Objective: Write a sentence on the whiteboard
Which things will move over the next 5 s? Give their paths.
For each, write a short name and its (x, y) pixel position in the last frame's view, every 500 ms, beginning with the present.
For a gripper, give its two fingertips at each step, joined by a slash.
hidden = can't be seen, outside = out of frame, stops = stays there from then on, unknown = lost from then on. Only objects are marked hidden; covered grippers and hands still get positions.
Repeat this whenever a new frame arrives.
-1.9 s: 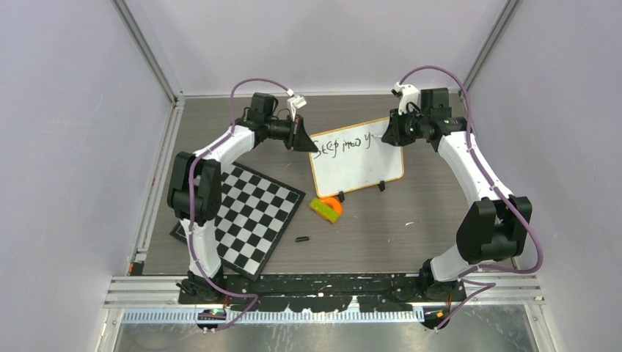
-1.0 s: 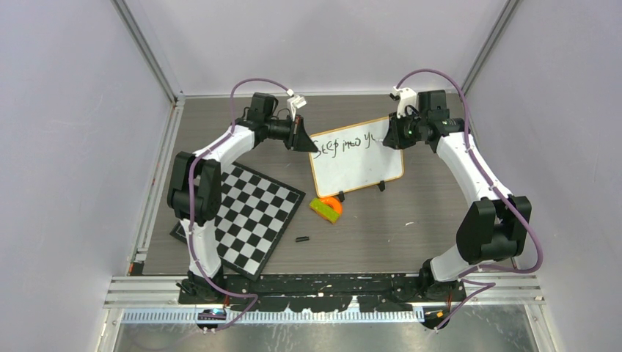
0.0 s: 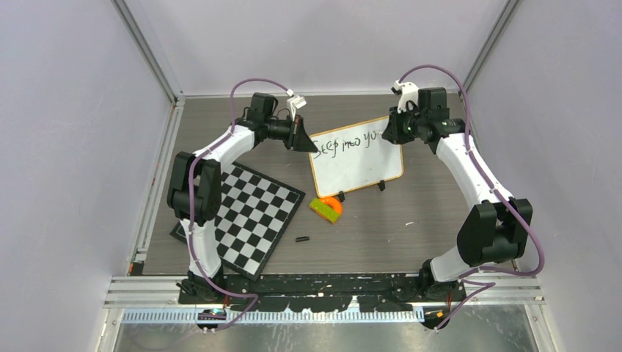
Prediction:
robot's right gripper: (384, 136)/(386, 135) (384, 136)/(387, 135) (389, 136)/(392, 135) (389, 141)/(392, 141) (393, 137)/(396, 136) (393, 136)/(395, 135) (392, 137)/(395, 136) (393, 142)/(395, 141) (395, 135)/(398, 134) (396, 135)/(398, 134) (396, 142)/(398, 142)

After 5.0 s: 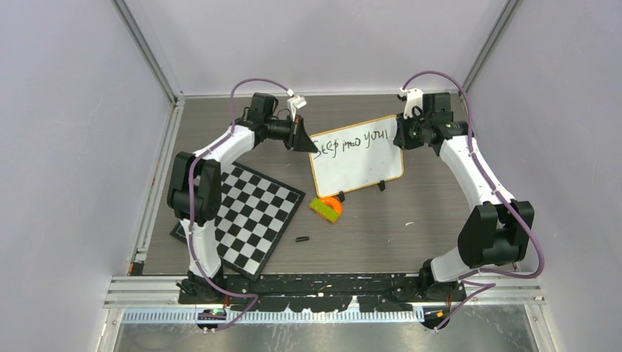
whiteboard marker: (398, 142) (399, 135) (396, 134) (376, 146) (348, 173) (339, 172) stops
robot's left gripper: (317, 150)/(318, 150) (317, 150)/(318, 150) (317, 150)/(319, 152) (309, 152)/(314, 157) (302, 156)/(308, 160) (311, 157)/(316, 160) (314, 162)/(316, 164) stops
robot's right gripper: (396, 142)/(398, 142) (398, 134)/(400, 133) (397, 135)/(400, 134) (364, 148)/(366, 147) (346, 174)/(348, 172) (337, 171)/(339, 170) stops

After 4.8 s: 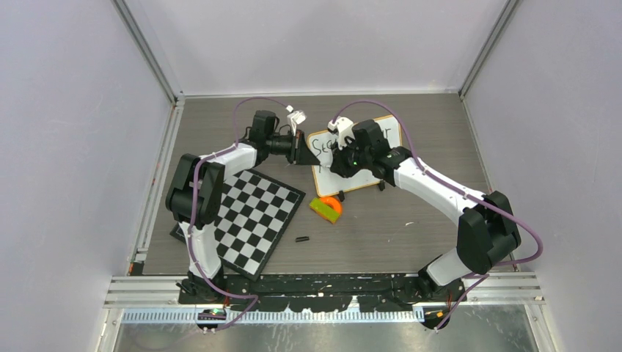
whiteboard marker: (334, 169) (337, 182) (334, 185) (336, 173) (336, 172) (337, 175) (339, 175) stops
robot's right gripper: (333, 168)/(335, 167) (335, 183)/(337, 181) (333, 183)/(335, 181) (334, 172)/(336, 170) (335, 170)/(337, 168) (336, 172)/(338, 171) (336, 176)/(338, 174) (340, 173)/(342, 172) (340, 173)/(342, 171) (339, 174)/(341, 173) (343, 177)/(345, 176)

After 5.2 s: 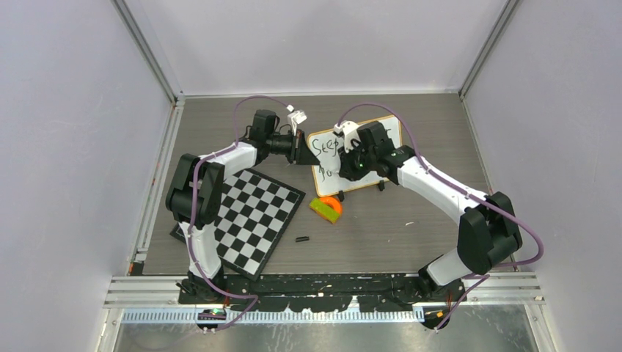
whiteboard marker: (344, 174) (341, 170) (345, 167) (346, 173) (347, 174) (349, 173) (351, 171) stops
robot's right gripper: (342, 173)/(344, 172) (339, 170)/(341, 168) (343, 167)/(345, 166) (345, 175)/(347, 173) (347, 169)/(349, 167) (349, 175)/(351, 174) (350, 168)/(352, 166) (351, 168)/(353, 167) (353, 170)/(355, 169) (357, 164)/(359, 162) (352, 167)/(354, 166)

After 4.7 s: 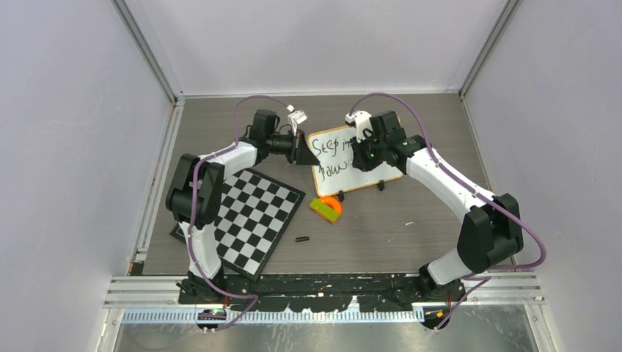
whiteboard marker: (357, 164) (353, 172) (359, 175) (361, 167) (360, 166) (363, 172) (363, 170) (366, 167) (367, 168) (368, 170) (368, 161)
robot's right gripper: (355, 165)/(357, 163) (352, 171)/(354, 170) (357, 174)/(359, 172) (359, 167)/(361, 165) (359, 164)/(361, 162) (362, 173)/(364, 172) (362, 166)/(364, 165) (363, 164)/(365, 163) (367, 166)/(369, 165) (367, 170)/(369, 168) (366, 161)/(368, 160)

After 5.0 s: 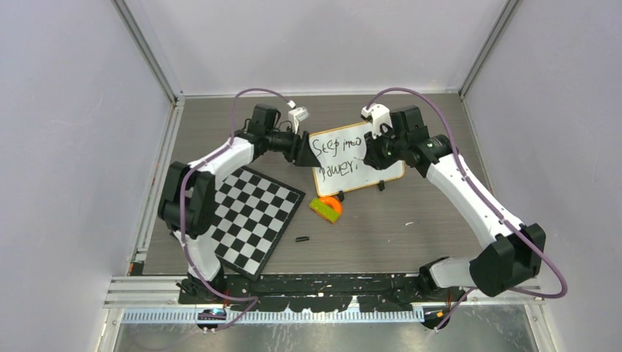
whiteboard marker: (368, 160) (370, 174) (368, 176) (366, 178) (361, 185) (353, 195) (344, 205) (341, 208) stops
robot's left gripper: (313, 158)/(320, 164) (285, 172)/(292, 186) (288, 226)/(292, 241) (301, 234)/(302, 247) (302, 236)/(302, 237) (305, 214)/(305, 215) (304, 212)/(304, 213) (308, 211)/(308, 212) (310, 213)/(310, 215) stops
robot's right gripper: (366, 161)/(369, 159) (369, 173)/(372, 172) (368, 179)/(370, 178) (366, 178)/(368, 178) (360, 182)/(362, 182) (345, 194)/(346, 194) (339, 206)/(340, 206) (339, 210)/(339, 210) stops

